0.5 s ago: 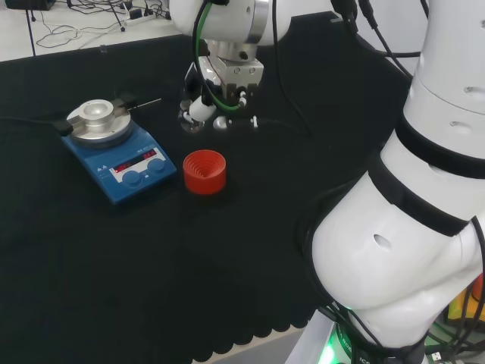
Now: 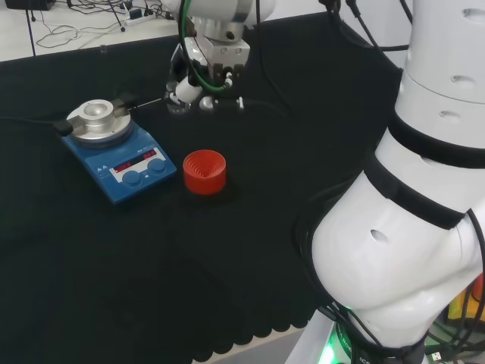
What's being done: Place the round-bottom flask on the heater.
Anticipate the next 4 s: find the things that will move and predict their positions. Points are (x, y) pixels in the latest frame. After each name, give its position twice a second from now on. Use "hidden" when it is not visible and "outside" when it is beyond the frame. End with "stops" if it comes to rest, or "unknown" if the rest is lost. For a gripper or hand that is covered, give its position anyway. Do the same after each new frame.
clear glass round-bottom flask: (178, 100) (148, 91) (118, 83) (95, 86) (90, 96) (93, 100) stops
robot's hand: (171, 92) (143, 71) (111, 73) (85, 76) (78, 86) (81, 91) (89, 92) (90, 93) (83, 85)

